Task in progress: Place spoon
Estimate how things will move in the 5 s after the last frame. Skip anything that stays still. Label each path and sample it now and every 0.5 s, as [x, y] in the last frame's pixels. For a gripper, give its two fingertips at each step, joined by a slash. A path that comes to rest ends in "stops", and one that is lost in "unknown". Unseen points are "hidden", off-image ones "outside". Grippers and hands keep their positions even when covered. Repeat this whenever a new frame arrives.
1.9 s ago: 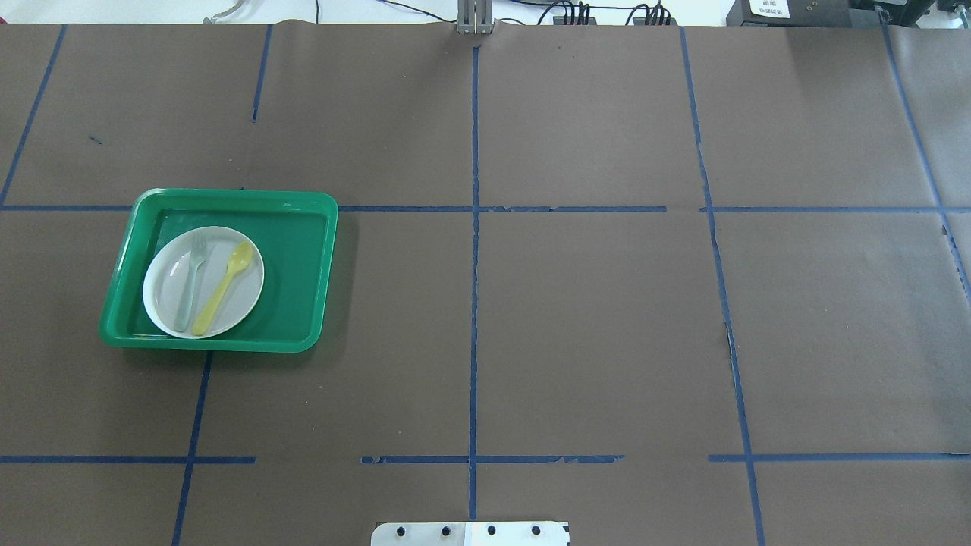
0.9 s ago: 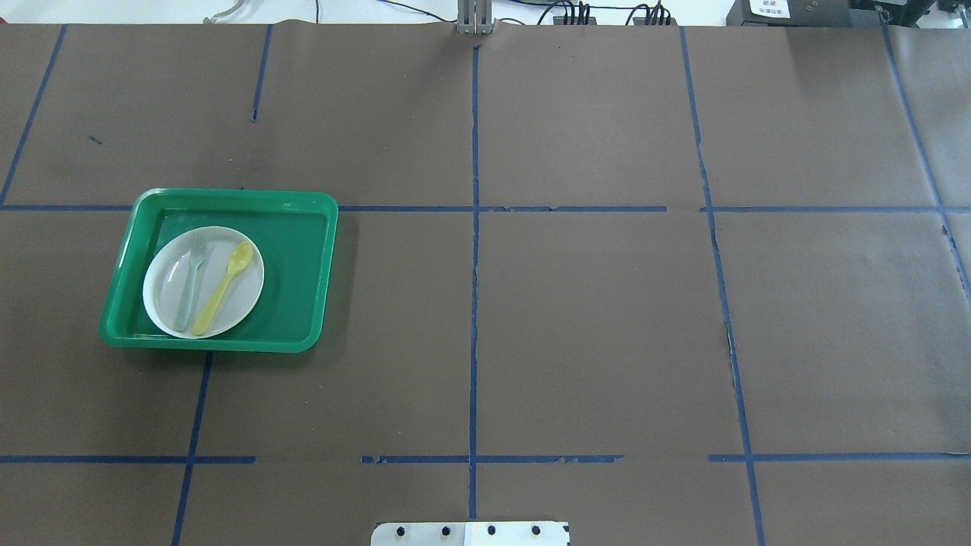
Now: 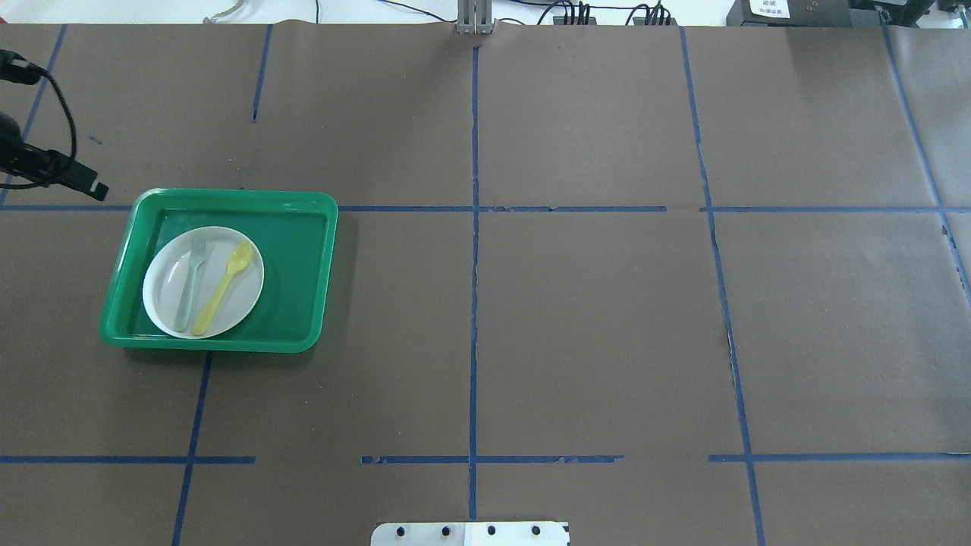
yellow plastic spoon: [223, 287] [223, 287] [223, 287] [223, 287] [223, 287] [223, 287] [223, 287] [223, 287] [227, 280] [258, 273] [277, 279]
robot's left gripper: [57, 183]/[109, 196] [172, 220]/[219, 237] [196, 250]/[240, 270] [199, 262]/[238, 280] [201, 265]/[237, 282] [205, 267]/[237, 282] [209, 272]/[238, 285] [216, 277]/[234, 286] [224, 276]/[231, 279] [254, 262]/[262, 262] [277, 277]/[286, 277]

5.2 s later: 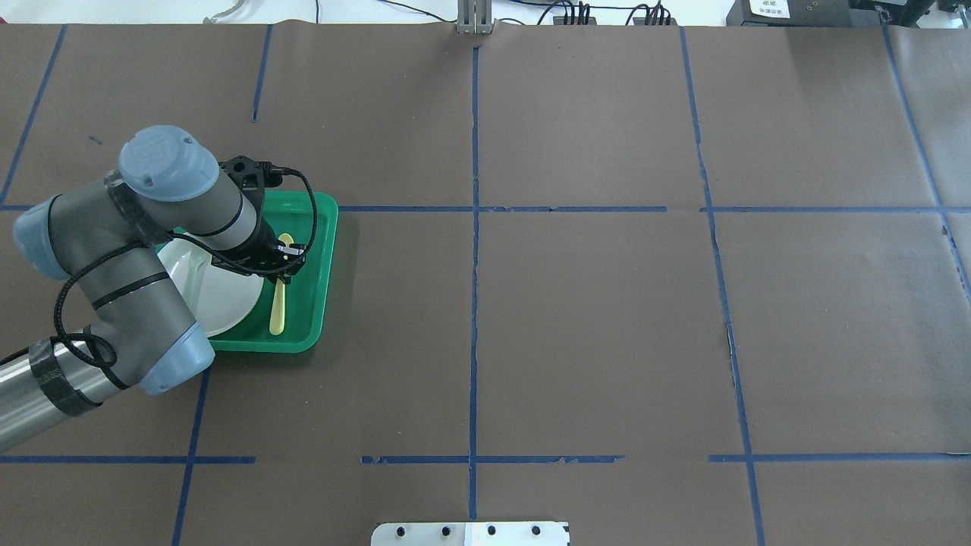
robot's left gripper: [281, 277]/[289, 277] [270, 264]/[290, 264] [159, 177]/[204, 178] outside outside outside outside outside outside outside outside

